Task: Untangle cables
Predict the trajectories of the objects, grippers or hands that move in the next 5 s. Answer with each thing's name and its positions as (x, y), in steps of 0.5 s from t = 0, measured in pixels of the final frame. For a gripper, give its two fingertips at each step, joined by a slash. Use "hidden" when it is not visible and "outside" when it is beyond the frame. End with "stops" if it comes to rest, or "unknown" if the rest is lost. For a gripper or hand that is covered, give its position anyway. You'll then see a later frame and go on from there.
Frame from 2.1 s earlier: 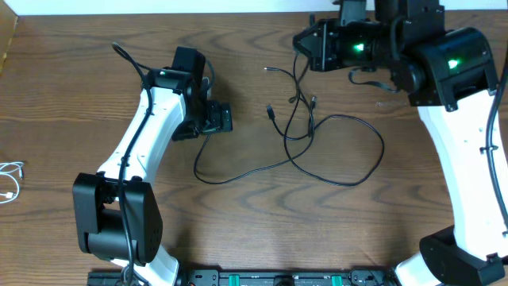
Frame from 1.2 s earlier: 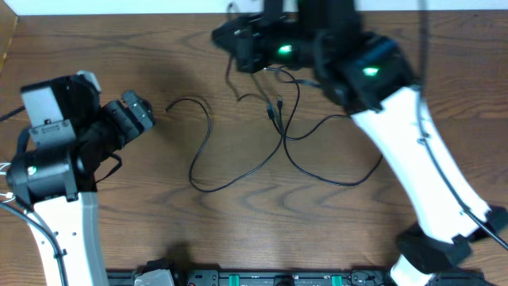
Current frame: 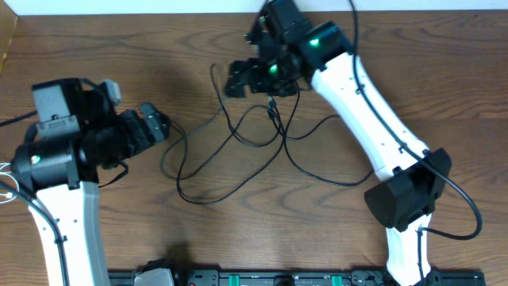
long black cable: (221, 147) (219, 147) (218, 148) (213, 145) (190, 136) (160, 126) (163, 130) (181, 139) (198, 147) (193, 139) (193, 137)
robot's left gripper: (133, 143)/(167, 121) (164, 140)/(198, 125) (179, 118)/(208, 114) (197, 119)/(198, 119) (104, 46)/(106, 45) (53, 94)/(54, 92) (141, 98)/(142, 97) (173, 113)/(199, 98) (186, 136)/(213, 125) (195, 138)/(225, 139) (205, 146)/(232, 159)
robot's right gripper: (229, 91)/(265, 91) (270, 101)/(307, 104) (273, 111)/(314, 101) (271, 117)/(312, 104) stops

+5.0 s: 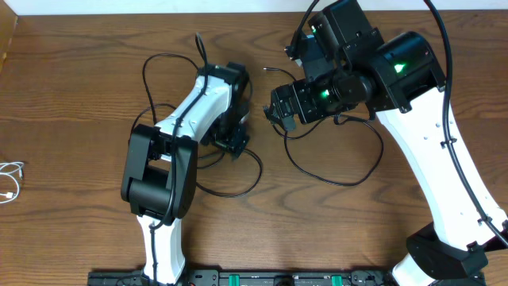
long black cable: (193, 137) (193, 133) (192, 126) (180, 108) (145, 93) (110, 78) (107, 71) (114, 71) (117, 72) (133, 75) (123, 80)
robot's left gripper: (205, 146)/(232, 159) (209, 141)/(227, 150) (221, 148)/(223, 148) (211, 93)/(213, 93) outside (82, 78)/(116, 66) (135, 56)/(170, 53) (150, 64)/(184, 62) (112, 52)/(145, 33) (94, 81)/(125, 62) (100, 104)/(111, 73)
robot's right gripper: (272, 115)/(314, 101) (272, 116)/(314, 102) (272, 116)/(314, 102) (274, 114)/(317, 100) (275, 115)/(318, 101) (277, 118)/(320, 104) (277, 119)/(321, 105) (276, 126)/(319, 111) (272, 124)/(314, 108) (274, 134)/(316, 118) (273, 133)/(314, 118)

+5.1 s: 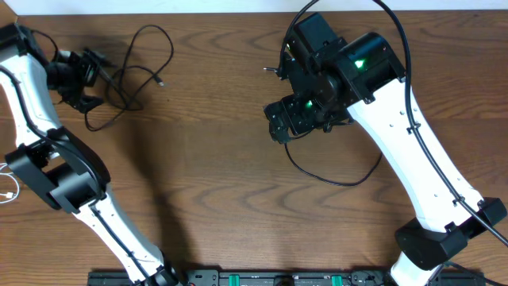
long black cable: (121, 81) (123, 80) (126, 80) (129, 82) (132, 86) (133, 87) (120, 73) (108, 58) (115, 64) (105, 65) (81, 65)
robot's left gripper: (104, 101)/(116, 69) (84, 119)/(121, 105) (119, 122)/(156, 111) (140, 116)/(169, 90) (167, 120)/(196, 93) (191, 112)/(210, 90) (182, 82)/(183, 81) (92, 29)/(93, 28) (132, 98)/(133, 97) (108, 93)/(109, 92) (58, 81)/(78, 58)
robot's right gripper: (273, 133)/(314, 118) (264, 140)/(305, 122) (258, 144)/(299, 125) (257, 142)/(297, 123) (255, 139)/(295, 120) (256, 141)/(297, 122) (257, 141)/(297, 122) (258, 139)/(299, 119) (260, 139)/(300, 120) (262, 142)/(303, 122) (259, 139)/(300, 119)

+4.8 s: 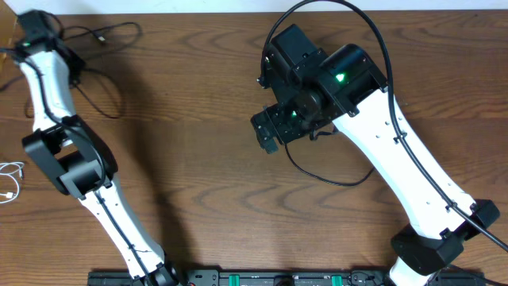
robot's left gripper: (63, 79)/(65, 77) (86, 98)/(108, 72) (78, 140)/(102, 117) (74, 144)/(83, 130) (92, 99)/(93, 98) (113, 100)/(126, 71) (72, 87)/(90, 50) (169, 113)/(200, 92) (214, 135)/(249, 126) (209, 134)/(246, 127) (209, 134)/(246, 127)
robot's right gripper: (261, 140)/(301, 121) (260, 140)/(301, 120) (263, 143)/(303, 123) (262, 143)/(303, 123) (259, 139)/(300, 119) (262, 143)/(303, 123) (258, 136)/(298, 117) (310, 108)/(357, 103) (380, 105)/(425, 114) (373, 135)/(411, 145) (368, 153)/(391, 161)

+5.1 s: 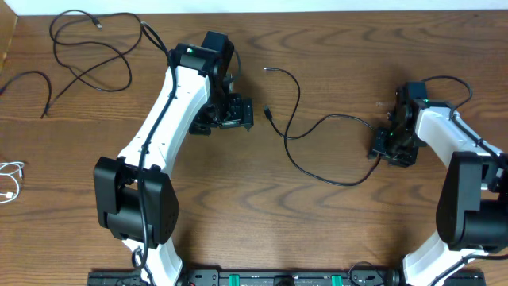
short black cable: (317, 133) (310, 134) (293, 128) (282, 123) (284, 131) stops
robot's left gripper: (209, 134)/(246, 127) (209, 134)/(246, 127) (209, 134)/(246, 127) (209, 134)/(246, 127) (209, 134)/(246, 127) (234, 140)/(271, 134) (298, 142)/(332, 150) (314, 167)/(342, 181) (324, 170)/(342, 179) (323, 170)/(330, 174) (328, 176)/(335, 181)
robot's right gripper: (370, 156)/(387, 162) (366, 158)/(366, 158) (344, 130)/(344, 130) (307, 126)/(322, 128) (311, 140)/(350, 143) (336, 126)/(375, 136) (397, 127)/(432, 150) (398, 128)/(433, 152) stops

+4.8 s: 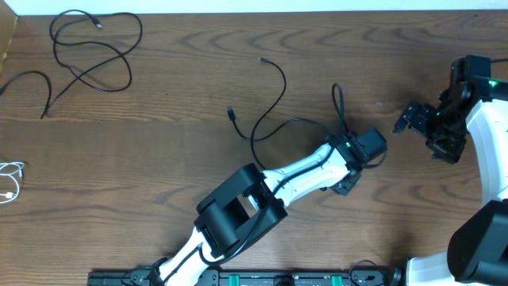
short black cable: (284, 131) (279, 130) (251, 125) (137, 142) (104, 159) (95, 175) (49, 211) (65, 201) (81, 193) (87, 184) (94, 174)
robot's left gripper: (326, 175)/(336, 181) (326, 180)/(327, 180) (298, 113)/(300, 113) (110, 100)/(111, 98) (97, 105)/(98, 104) (41, 140)/(41, 138) (1, 155)/(1, 153) (56, 131)/(58, 129) (91, 107)/(92, 106) (92, 128)/(115, 112) (75, 163)/(91, 138)

